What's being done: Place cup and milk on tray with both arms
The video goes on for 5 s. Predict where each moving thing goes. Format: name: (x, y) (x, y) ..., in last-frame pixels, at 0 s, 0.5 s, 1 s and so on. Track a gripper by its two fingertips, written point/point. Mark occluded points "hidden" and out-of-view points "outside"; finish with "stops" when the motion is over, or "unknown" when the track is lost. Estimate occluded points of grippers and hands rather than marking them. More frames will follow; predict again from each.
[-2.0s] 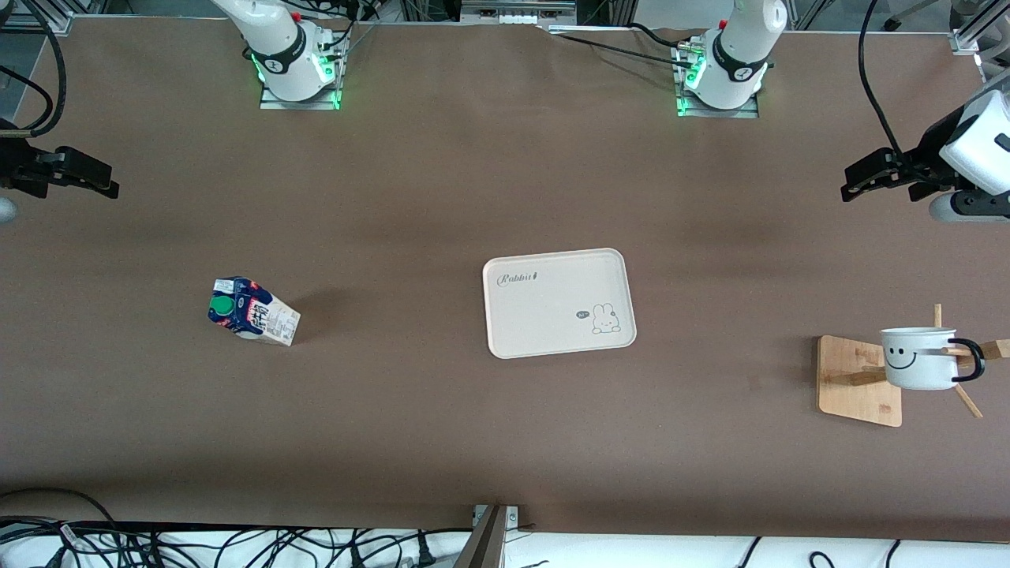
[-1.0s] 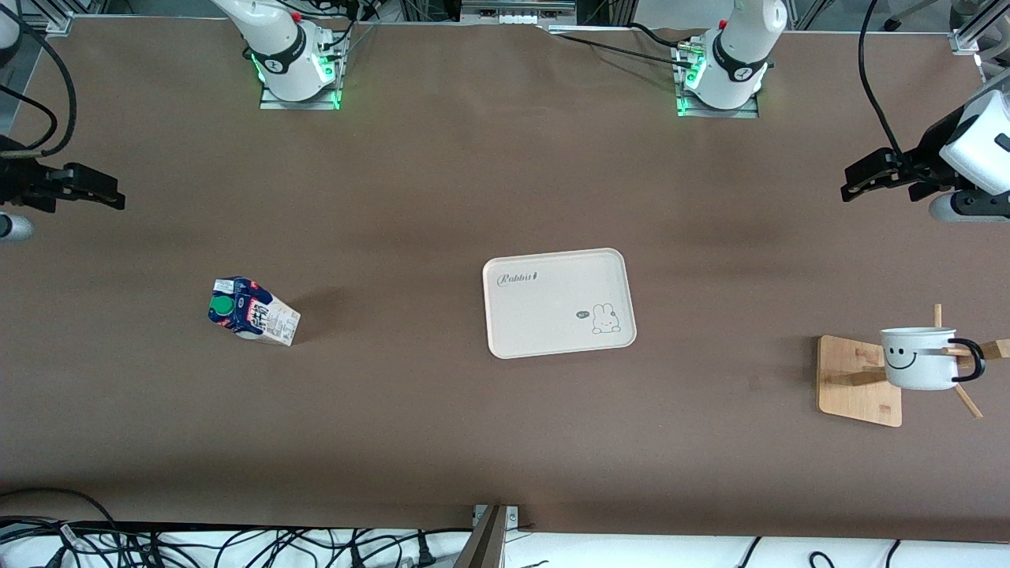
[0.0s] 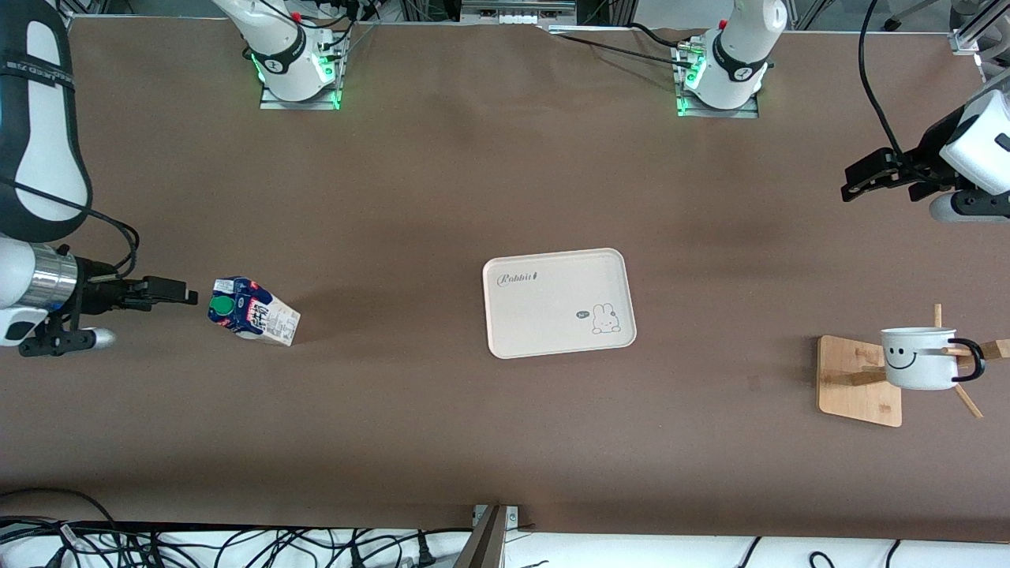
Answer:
robot's left gripper: (845, 196)/(907, 196) (845, 196)/(907, 196) (845, 196)/(907, 196) (847, 194)/(909, 194) (863, 199)/(929, 196) (853, 254)/(918, 252) (845, 283)/(909, 284) (845, 309)/(905, 308) (843, 318)/(901, 317) (844, 326)/(902, 325) (848, 338)/(905, 337)
robot's right gripper: (152, 305)/(195, 299) (176, 308)/(221, 308) (177, 307)/(221, 313) (183, 308)/(230, 312) (196, 308)/(243, 312) (195, 308)/(241, 313) (198, 298)/(244, 303) (194, 296)/(240, 302) (199, 296)/(244, 302) (211, 297)/(244, 301) (223, 299)/(241, 301)

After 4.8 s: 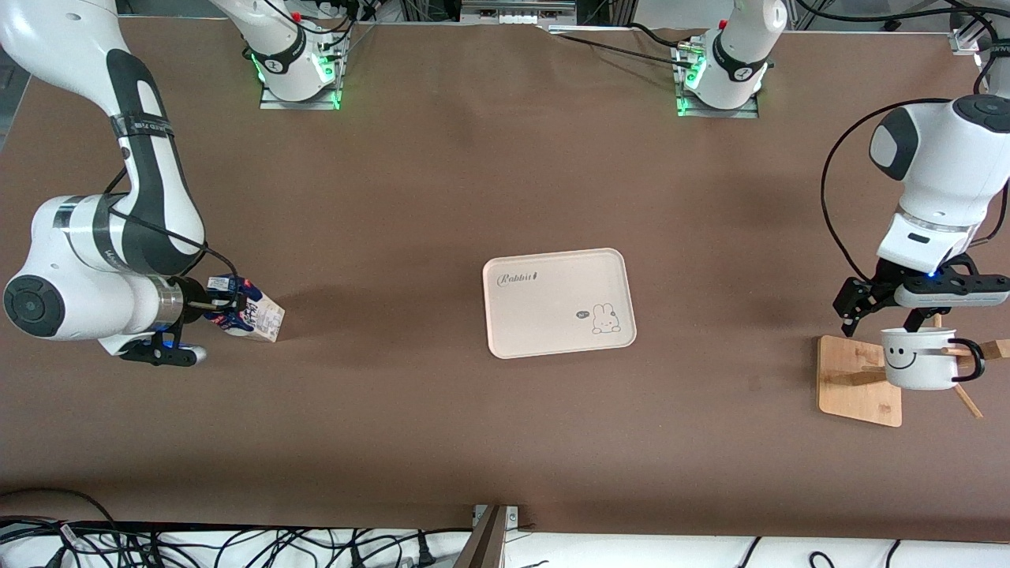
blue and white milk carton: (246, 309) (264, 297) (295, 287) (360, 279) (426, 272) (471, 265) (496, 258) (513, 257) (514, 267) (514, 277) (515, 284)
white smiley mug: (925, 358) (925, 358) (926, 359) (928, 361) (931, 363) (912, 366) (872, 369) (833, 365) (797, 349) (761, 333) (733, 321)
robot's left gripper: (848, 334)/(906, 333) (846, 342)/(903, 341) (855, 348)/(906, 346) (877, 351)/(912, 350) (888, 353)/(897, 352) (888, 355)/(894, 355) (853, 357)/(859, 357) (799, 342)/(805, 343) (761, 299)/(767, 300) (736, 297)/(741, 297) (714, 295)/(718, 296)
robot's right gripper: (223, 298)/(241, 300) (228, 295)/(247, 296) (271, 265)/(292, 261) (366, 239)/(386, 230) (421, 248)/(441, 244) (442, 219)/(462, 215) (476, 197)/(495, 191) (499, 232)/(518, 226) (495, 244)/(513, 240) (503, 262)/(521, 258) (499, 271)/(517, 268)

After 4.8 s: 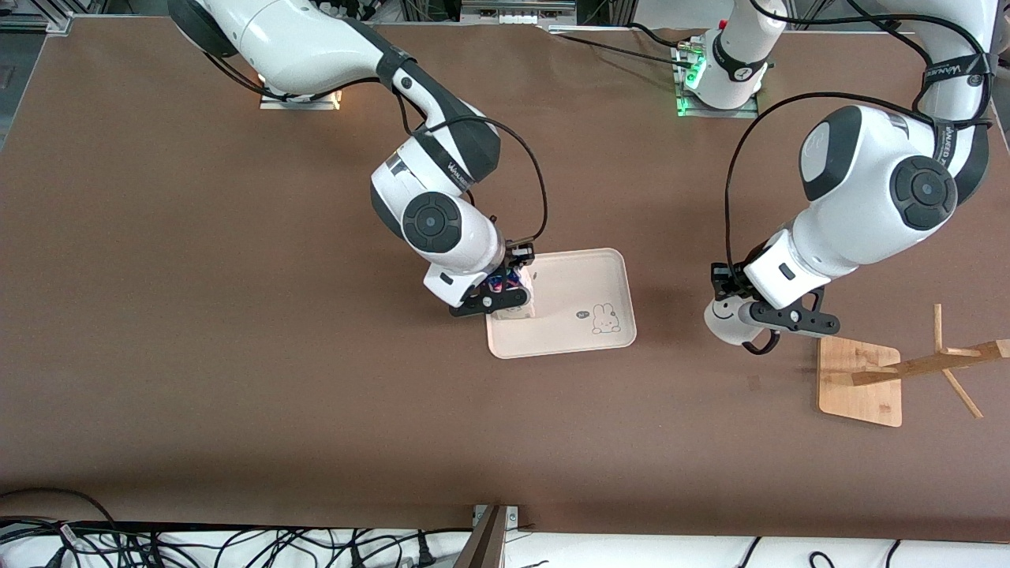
white smiley mug: (735, 322) (729, 320) (723, 319) (702, 313) (629, 297) hidden hidden hidden hidden hidden (611, 287)
robot's left gripper: (717, 295)/(722, 296) (712, 295)/(716, 296) (705, 294)/(710, 294) (688, 290)/(693, 290) (613, 271)/(618, 272) (585, 275)/(589, 276) (588, 277)/(593, 277) (584, 276)/(589, 276) (576, 276)/(597, 279) (580, 289)/(624, 291) (661, 306)/(711, 300)
robot's right gripper: (497, 269)/(515, 265) (502, 274)/(520, 270) (492, 272)/(534, 269) (501, 264)/(549, 263) (420, 252)/(474, 257) (268, 267)/(323, 277) (143, 268)/(200, 278) (75, 263)/(143, 267) (66, 266)/(136, 264) (58, 246)/(131, 244) (62, 239)/(131, 239)

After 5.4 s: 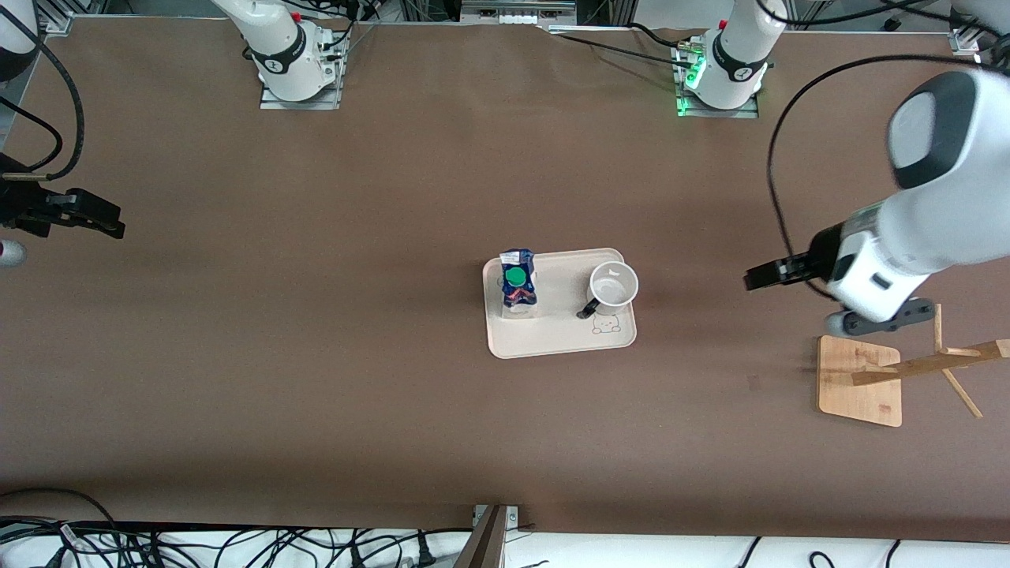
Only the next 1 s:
robot's left gripper: (747, 283)/(797, 273) (832, 219)/(892, 210) (833, 212)/(894, 203)
robot's right gripper: (51, 231)/(119, 233) (27, 226)/(98, 225) (29, 224)/(99, 222)

